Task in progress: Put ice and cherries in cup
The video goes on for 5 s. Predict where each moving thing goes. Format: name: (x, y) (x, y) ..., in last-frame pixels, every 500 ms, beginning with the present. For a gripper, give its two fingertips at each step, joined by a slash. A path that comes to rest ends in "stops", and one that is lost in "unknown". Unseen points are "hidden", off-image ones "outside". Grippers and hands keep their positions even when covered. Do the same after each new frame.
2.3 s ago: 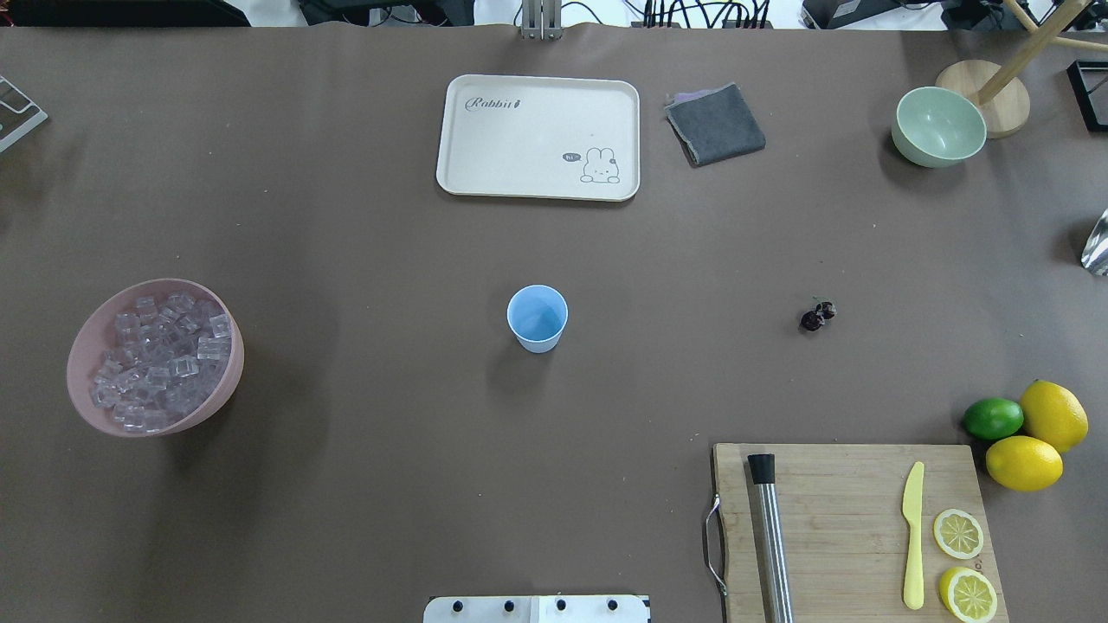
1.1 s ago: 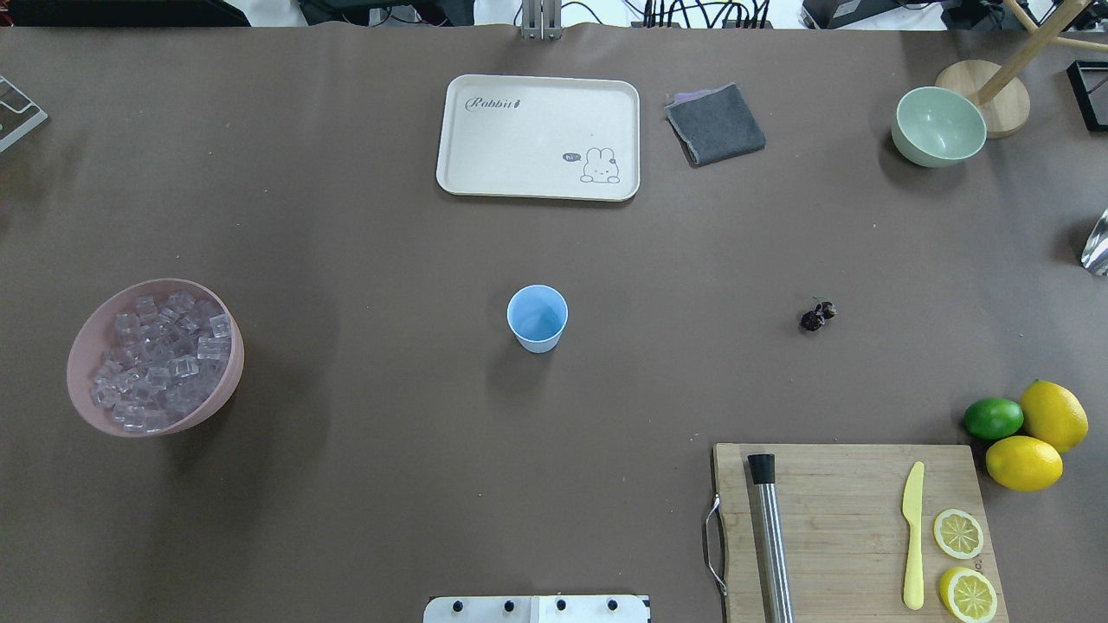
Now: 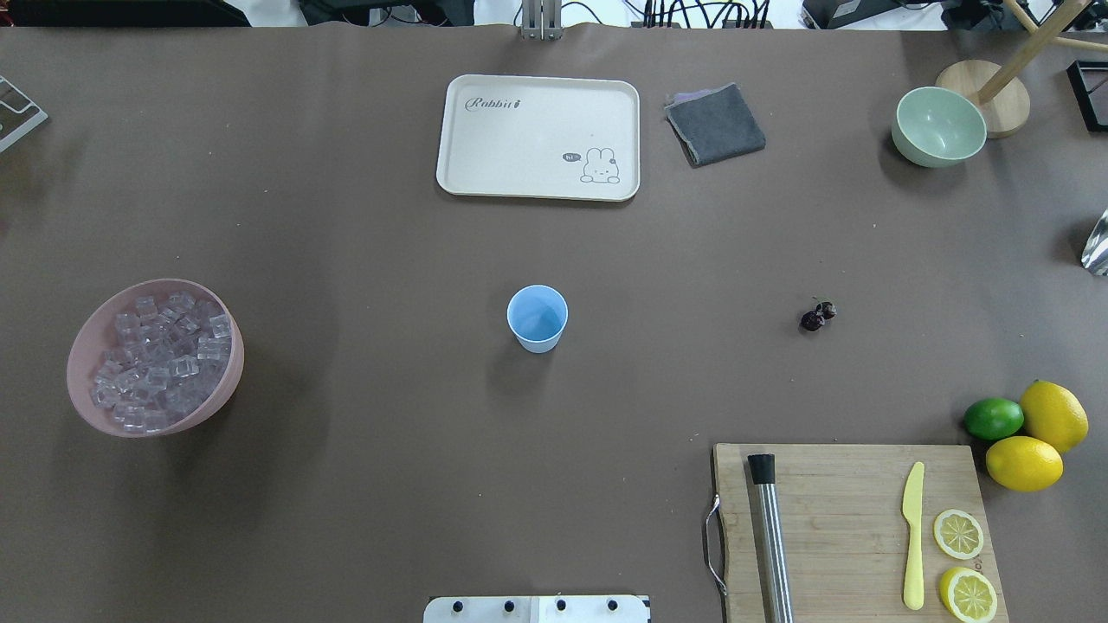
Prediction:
robot's left gripper: outside outside outside (56, 201)/(93, 251) (149, 225)/(179, 278) (185, 261)/(205, 302) (186, 294)/(204, 336) (189, 306)/(206, 348) (195, 310)/(212, 352) stops

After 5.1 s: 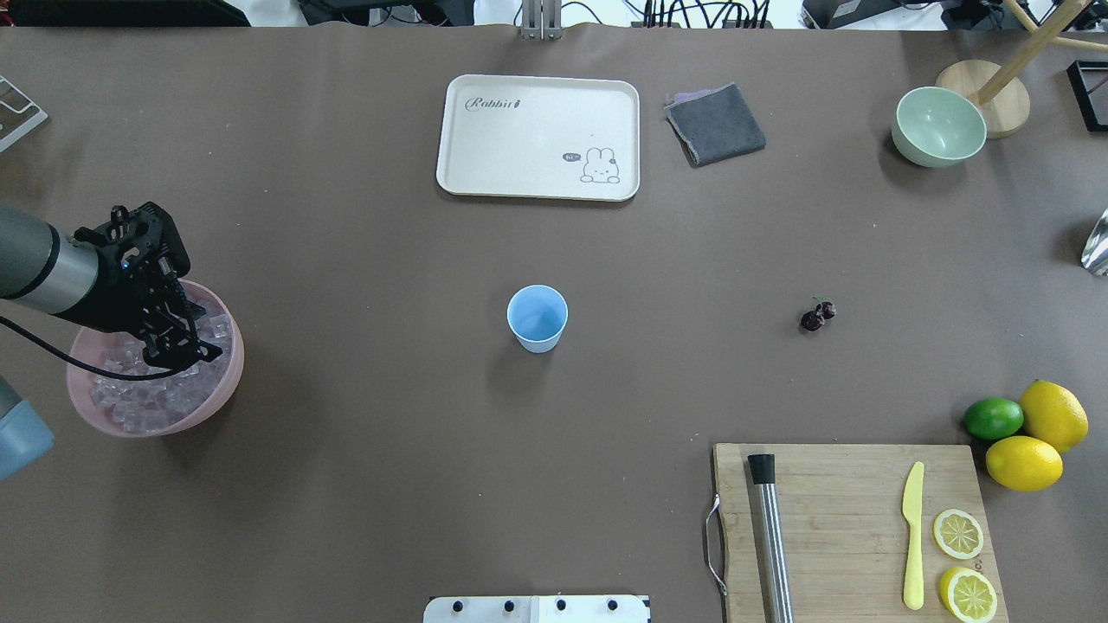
clear ice cube: (220, 325) (220, 326) (219, 331) (213, 336) (198, 333) (266, 332) (389, 332) (501, 331) (525, 322) (530, 305) (533, 292)
robot's left gripper: (202, 318)/(216, 355) (209, 322)/(224, 359) (212, 334)/(220, 355) (201, 339)/(207, 354) (181, 341)/(186, 356) (258, 290)/(266, 303) (393, 309)/(405, 320) (491, 343)/(505, 353) (515, 330)/(529, 340) (519, 312)/(534, 321) (522, 303)/(537, 312)

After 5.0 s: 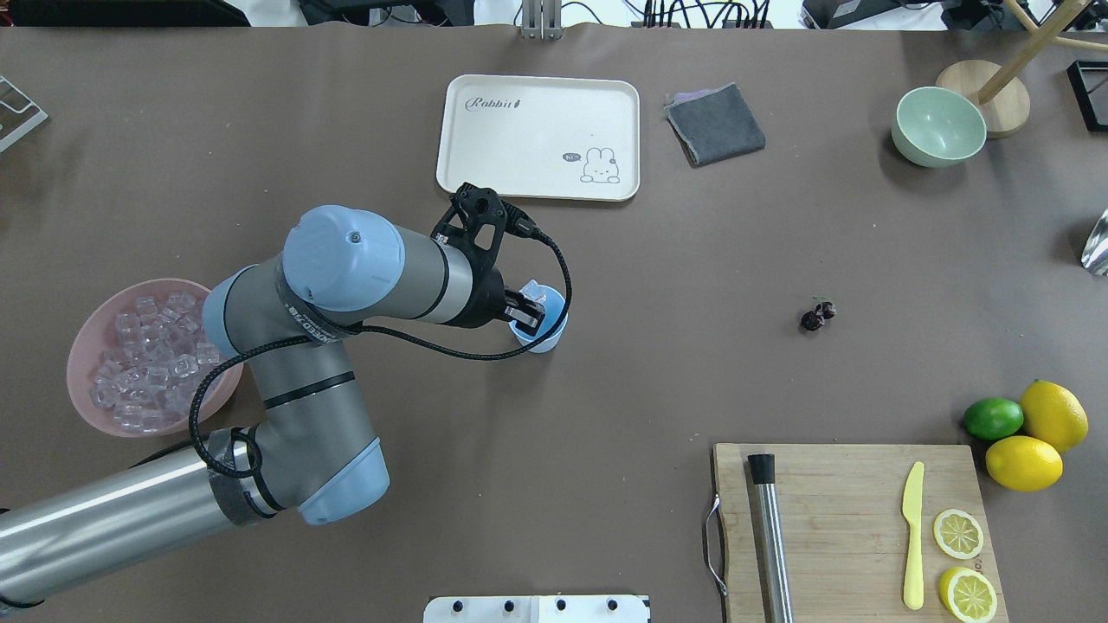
clear ice cube: (533, 292) hidden (542, 327) stops
robot's left gripper: (523, 303)/(538, 312) (510, 294)/(539, 312) (489, 275)/(544, 306) (390, 235)/(451, 263) (203, 189)/(268, 209) (50, 215)/(114, 247) (69, 234)/(121, 278) (120, 264)/(161, 314) (154, 295)/(184, 338) (171, 306)/(199, 345) (183, 318)/(208, 357)

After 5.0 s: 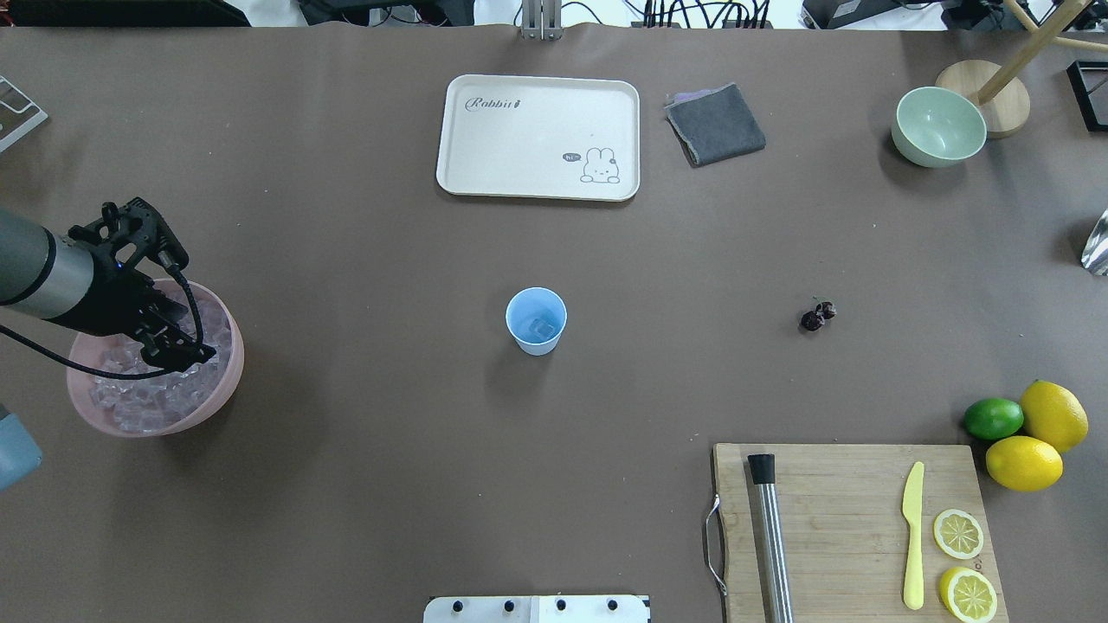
clear ice cube: (208, 353) (208, 353) (208, 353) (208, 353) (208, 354) (210, 357) (208, 361) (195, 363) (171, 353) (219, 306) (344, 255)
robot's left gripper: (183, 316)/(209, 356) (181, 326)/(202, 363) (183, 328)/(203, 365) (184, 332)/(203, 370) (186, 334)/(206, 373) (193, 343)/(211, 381) (201, 358)/(209, 377) (191, 370)/(197, 383) (157, 352)/(163, 365) (197, 302)/(205, 314) (341, 260)/(353, 268)

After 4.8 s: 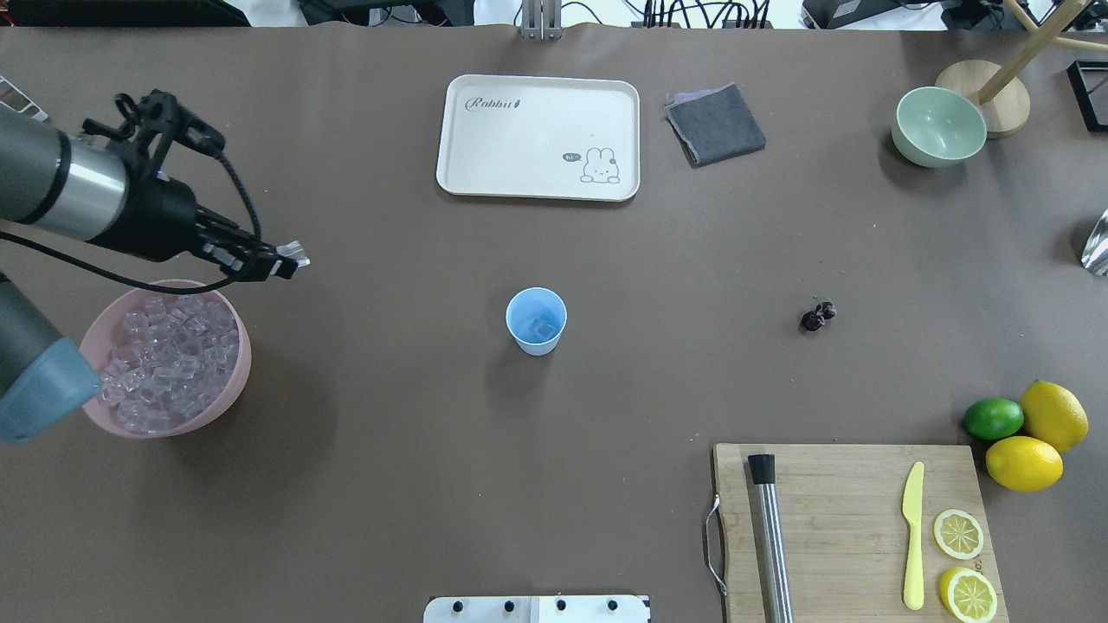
clear ice cube: (294, 254) (431, 256) (511, 269) (534, 309) (539, 312) hidden hidden hidden (533, 324) stops
robot's left gripper: (283, 262)/(294, 271) (423, 264)/(437, 271) (500, 278)/(515, 284) (524, 317)/(539, 323) (529, 324)/(544, 331) (526, 319)/(543, 326) (510, 306)/(550, 323) (460, 273)/(513, 293) (296, 237)/(355, 252) (177, 262)/(238, 272) (121, 304)/(187, 314)
robot's right gripper: outside outside outside outside outside outside outside outside outside outside (1099, 217)/outside

